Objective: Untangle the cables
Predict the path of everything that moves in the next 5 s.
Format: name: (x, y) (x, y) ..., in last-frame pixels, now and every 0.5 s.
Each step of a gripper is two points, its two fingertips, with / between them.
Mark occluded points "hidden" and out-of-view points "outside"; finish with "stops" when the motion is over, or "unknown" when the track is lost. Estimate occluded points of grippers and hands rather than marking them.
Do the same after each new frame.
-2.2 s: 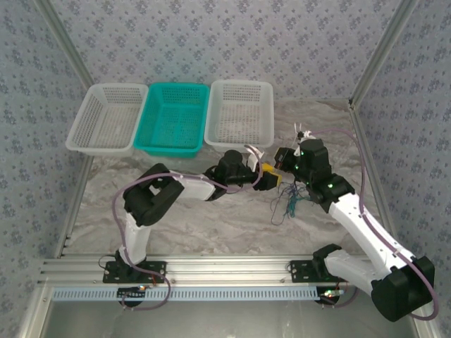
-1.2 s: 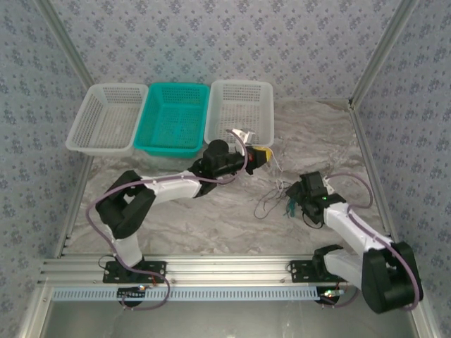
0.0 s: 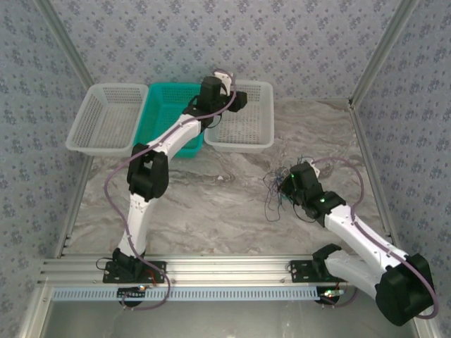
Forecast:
white cable: (285, 176) (286, 163) (258, 148) (250, 152) (243, 156) (230, 155) (217, 153) (203, 147) (193, 124) (200, 107) (227, 117)
black cable: (280, 183) (278, 176) (261, 163) (255, 165) (248, 167) (263, 176) (283, 186) (300, 194) (304, 198) stops
black cable: (275, 197) (273, 191) (261, 180) (256, 182) (252, 183) (262, 190) (277, 197) (289, 204) (292, 206) stops
black cable: (280, 189) (276, 182) (261, 174) (256, 176) (250, 177) (264, 184) (284, 193) (300, 200) (305, 201) stops
green cable: (289, 184) (290, 171) (266, 153) (258, 153) (249, 153) (265, 167) (288, 185) (306, 201) (309, 206) stops
green cable: (285, 194) (283, 183) (261, 171) (254, 172) (247, 172) (264, 182) (287, 194) (306, 205) (309, 209) stops
robot's left gripper: (236, 94)/(245, 95) (222, 92)/(236, 94) (236, 141)/(246, 151) (221, 140)/(231, 146) (229, 141)/(230, 142) (218, 135)/(218, 135) (195, 129)/(195, 129) (174, 122)/(174, 122) (174, 117)/(174, 117) (187, 61)/(187, 61) (219, 64)/(223, 64)
robot's right gripper: (286, 182)/(286, 183) (283, 175)/(284, 176) (263, 163)/(263, 163) (250, 168)/(250, 168) (248, 168)/(249, 168) (263, 169)/(264, 169) (279, 180)/(280, 180) (312, 198)/(313, 198) (303, 174)/(321, 188) (291, 167)/(311, 179) (288, 168)/(309, 179)

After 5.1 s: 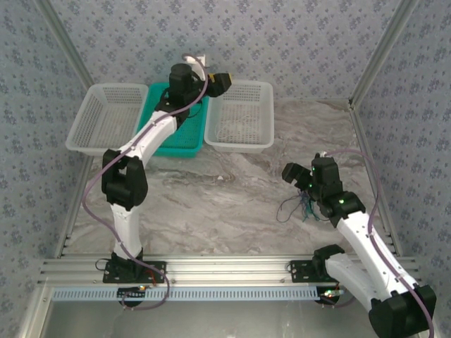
black cable: (304, 198) (304, 198) (303, 197) (284, 180) (263, 163) (256, 164) (252, 165) (259, 167) stops
black cable: (292, 206) (292, 206) (291, 204) (276, 195) (260, 185) (255, 186) (254, 188) (259, 189) stops
black cable: (305, 201) (305, 201) (304, 199) (285, 188) (265, 176) (259, 178) (256, 180) (261, 180) stops
green cable: (309, 206) (309, 206) (306, 205) (288, 182) (268, 158) (259, 159) (254, 159) (261, 160) stops
green cable: (309, 209) (309, 209) (306, 208) (286, 191) (264, 174) (257, 174) (253, 174) (258, 175) stops
robot's left gripper: (219, 76)/(230, 76) (197, 86)/(211, 89) (200, 124)/(216, 131) (226, 145)/(240, 156) (237, 151)/(249, 161) (238, 146)/(238, 146) (225, 139)/(225, 139) (228, 143)/(235, 144) (242, 148)/(247, 147) (248, 148)/(251, 148) (248, 149)/(248, 149)
robot's right gripper: (288, 169)/(310, 180) (306, 177)/(325, 193) (312, 193)/(314, 194) (298, 166)/(299, 166) (267, 161)/(268, 161) (254, 166)/(255, 165) (262, 163)/(263, 163) (265, 166)/(266, 166) stops

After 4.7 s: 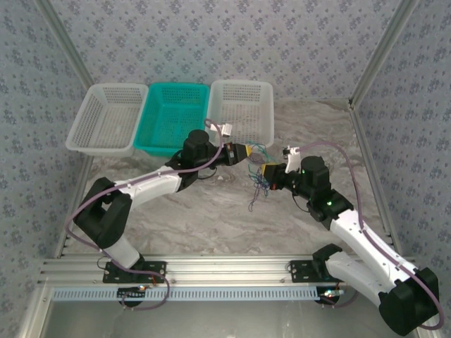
black cable: (258, 167) (259, 165) (217, 163) (221, 159) (221, 154) (204, 133) (157, 87) (120, 38) (149, 55) (160, 86) (172, 117)
black cable: (258, 189) (259, 189) (199, 187) (207, 189) (209, 195) (218, 198) (225, 199) (225, 199) (226, 199) (229, 200) (231, 200)
black cable: (260, 181) (262, 180) (220, 192) (225, 195) (229, 200) (240, 207) (248, 211) (249, 211) (249, 211) (251, 211) (253, 212)
green cable: (260, 161) (264, 160) (220, 174) (223, 178) (226, 182) (239, 189) (247, 193) (247, 193) (248, 193) stops
green cable: (257, 176) (261, 176) (211, 176) (218, 180) (224, 184) (237, 190) (245, 194) (246, 194) (247, 194) (249, 195) (251, 195)
robot's left gripper: (250, 150)/(251, 150) (245, 149)/(245, 149) (228, 135)/(228, 135) (225, 136)/(225, 136) (220, 126)/(220, 126) (162, 84)/(162, 84) outside outside outside (140, 39)/(140, 39) (152, 91)/(166, 85)
robot's right gripper: (263, 166)/(264, 166) (269, 167)/(270, 167) (290, 199)/(295, 202) (238, 174)/(254, 169) (213, 172)/(219, 168) (233, 183)/(239, 181) (241, 183)/(248, 182) (243, 184)/(250, 183) stops

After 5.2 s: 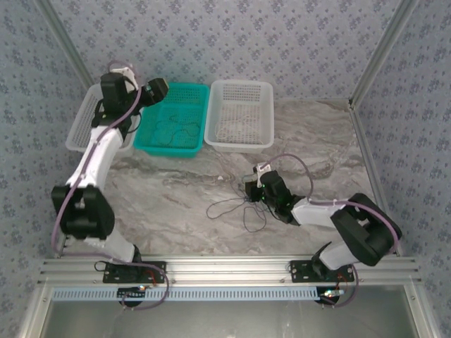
black cable: (232, 201) (243, 198) (255, 193) (267, 189) (270, 194) (261, 191) (233, 171) (220, 163) (216, 159) (219, 138) (205, 95)
black cable: (254, 212) (260, 205) (264, 200) (264, 195) (266, 196) (271, 198) (281, 209) (286, 221) stops
green cable: (252, 191) (256, 181) (260, 174) (263, 170) (267, 171) (275, 175) (290, 195) (296, 213) stops
green cable: (252, 195) (260, 187) (264, 181) (267, 178) (270, 180) (278, 183) (292, 199) (292, 208) stops
robot's left gripper: (146, 91)/(164, 83) (197, 136)/(213, 144) (227, 174)/(236, 193) (244, 185)/(254, 203) (245, 187)/(253, 199) (245, 197)/(245, 197) (227, 160)/(227, 160) (208, 150)/(208, 150) (208, 151)/(208, 151) (204, 131)/(204, 131) (181, 65)/(181, 65)
robot's right gripper: (247, 183)/(250, 182) (251, 174)/(254, 173) (258, 167)/(261, 166) (262, 158)/(265, 158) (267, 158)/(270, 158) (275, 157)/(277, 158) (298, 174)/(299, 176) (292, 180)/(305, 190) (239, 185)/(255, 172) (223, 181)/(236, 171) (240, 170)/(259, 160)

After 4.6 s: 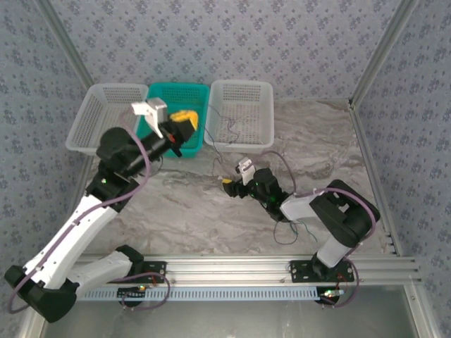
black cable: (220, 134) (202, 86) (178, 84) (175, 109) (173, 128) stops
black cable: (287, 224) (287, 224) (287, 224) (287, 224) (287, 224) (287, 224) (284, 218) (275, 191) (272, 170) (270, 158) (265, 164)
green cable: (297, 216) (297, 216) (297, 216) (297, 216) (297, 216) (297, 215) (294, 206) (284, 170) (281, 147) (280, 133) (287, 144)
green cable: (292, 209) (292, 209) (292, 209) (292, 209) (292, 209) (291, 209) (287, 202) (279, 175) (276, 155) (274, 143) (283, 151)
robot's left gripper: (196, 115)/(196, 115) (177, 55)/(177, 55) (157, 42)/(157, 42) (155, 82)/(167, 81) (190, 110)/(203, 115) (232, 168)/(241, 180) (235, 173)/(243, 185) (244, 178)/(251, 189) (258, 177)/(265, 187) (257, 168)/(265, 173) (261, 174)/(261, 174)
robot's right gripper: (224, 179)/(239, 169) (250, 168)/(269, 159) (269, 175)/(290, 170) (275, 172)/(297, 172) (305, 174)/(323, 189) (287, 195)/(299, 204) (289, 187)/(290, 189) (284, 160)/(285, 161) (283, 137)/(284, 139) (281, 128)/(281, 129) (287, 129)/(287, 130)

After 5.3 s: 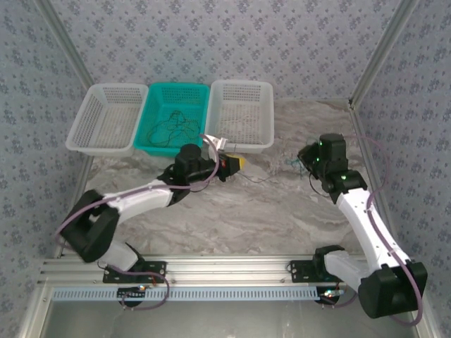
black cable: (259, 173) (253, 184) (252, 185) (249, 182) (243, 167) (197, 167) (197, 164) (199, 158) (190, 149) (159, 110) (154, 101)
green cable: (297, 163) (297, 194) (292, 204) (296, 197) (267, 184) (209, 200) (204, 192) (212, 187) (219, 184) (179, 178) (165, 175)
green cable: (298, 166) (295, 196) (289, 204) (292, 199) (263, 189) (195, 204) (182, 219) (185, 217) (184, 223) stops
robot's left gripper: (244, 161)/(244, 161) (232, 157)/(232, 157) (233, 158)/(233, 158) (233, 154)/(233, 154) (233, 134)/(233, 134) (200, 109)/(201, 109) (203, 116)/(203, 116) (200, 115)/(200, 115) (174, 101)/(174, 101) (129, 44)/(129, 44) (143, 33)/(143, 33)
robot's right gripper: (303, 151)/(304, 152) (295, 184)/(306, 198) (275, 179)/(293, 183) (265, 192)/(288, 183) (270, 182)/(284, 178) (271, 179)/(285, 180) (212, 201)/(225, 182) (197, 193)/(207, 182) (217, 187)/(223, 183) (235, 186)/(240, 185) (220, 191)/(231, 185)

